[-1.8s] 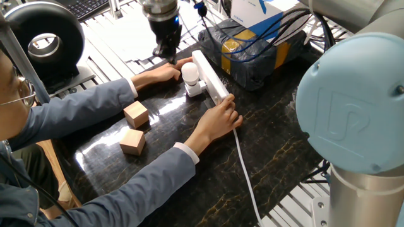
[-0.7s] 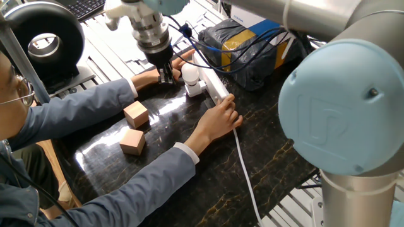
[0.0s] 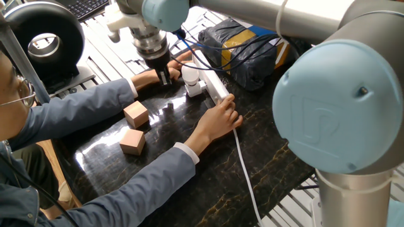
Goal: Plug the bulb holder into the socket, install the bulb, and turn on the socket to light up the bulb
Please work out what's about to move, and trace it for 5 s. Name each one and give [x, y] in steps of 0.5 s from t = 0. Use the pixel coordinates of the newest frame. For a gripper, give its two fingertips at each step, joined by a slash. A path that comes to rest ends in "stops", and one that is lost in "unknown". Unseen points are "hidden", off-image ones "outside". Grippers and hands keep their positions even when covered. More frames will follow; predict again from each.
white light bulb: [190, 73] [190, 73] [190, 73] [190, 73] [194, 71] stops
gripper: [169, 87]/[169, 87] [177, 89]/[177, 89] [184, 84]/[184, 84] [186, 83]/[186, 82] [191, 81]/[191, 81] [194, 82]/[194, 82] [194, 83]/[194, 83] [187, 89]/[187, 89] [180, 87]/[179, 86] [174, 72]/[169, 62] [181, 62]/[168, 44]

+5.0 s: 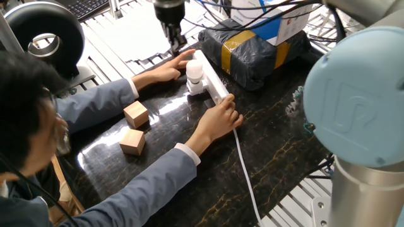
gripper: [181, 62]/[169, 44] [190, 59]/[178, 43] [195, 62]/[183, 47] [196, 70]/[186, 56] [196, 72]/[187, 59] [194, 69]/[185, 55] [197, 71]/[188, 57] [194, 70]/[185, 56] [195, 72]/[186, 58] [196, 75]/[187, 61] [195, 75]/[187, 62]

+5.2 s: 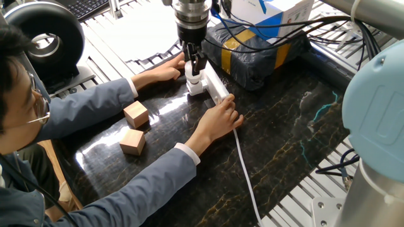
gripper: [195, 75]/[188, 62] [195, 75]/[189, 64] [194, 74]/[191, 69] [195, 70]/[194, 68] [193, 68]/[193, 68] [196, 69]/[196, 69] [197, 69]/[197, 69] [194, 67]/[194, 67] [191, 71]/[193, 65] [190, 73]/[194, 60] [189, 72]/[192, 57]

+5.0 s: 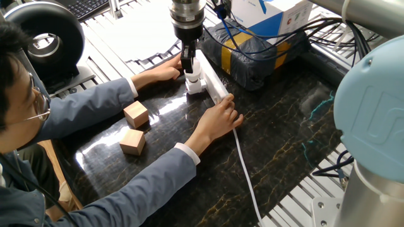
gripper: [189, 72]/[192, 57] [191, 75]/[191, 59] [190, 73]/[184, 57] [196, 75]/[185, 61] [195, 72]/[183, 61] [194, 72]/[184, 63] [195, 72]/[188, 66] [196, 71]/[191, 64] [195, 72]/[191, 66] [194, 71]/[193, 67] [193, 70]/[193, 70]

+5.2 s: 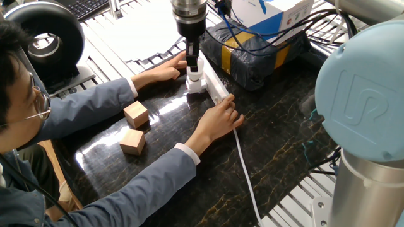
gripper: [194, 70]/[194, 70] [194, 71]/[194, 71] [191, 71]/[192, 70] [191, 69]/[192, 69] [190, 69]/[191, 69] [188, 71]/[191, 67] [186, 73]/[193, 63] [186, 73]/[194, 60] [186, 73]/[191, 59] [187, 71]/[187, 56] [190, 71]/[186, 56]

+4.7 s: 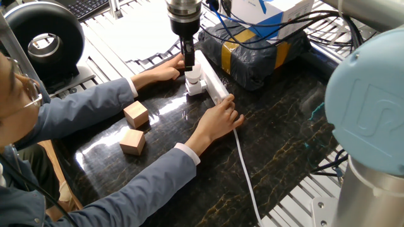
gripper: [188, 70]/[186, 55] [191, 72]/[186, 56] [194, 75]/[187, 60] [195, 76]/[189, 64] [193, 74]/[190, 67] [195, 75]/[193, 69] [194, 76]/[193, 71] [193, 76]/[193, 71] [191, 76]/[193, 71] stops

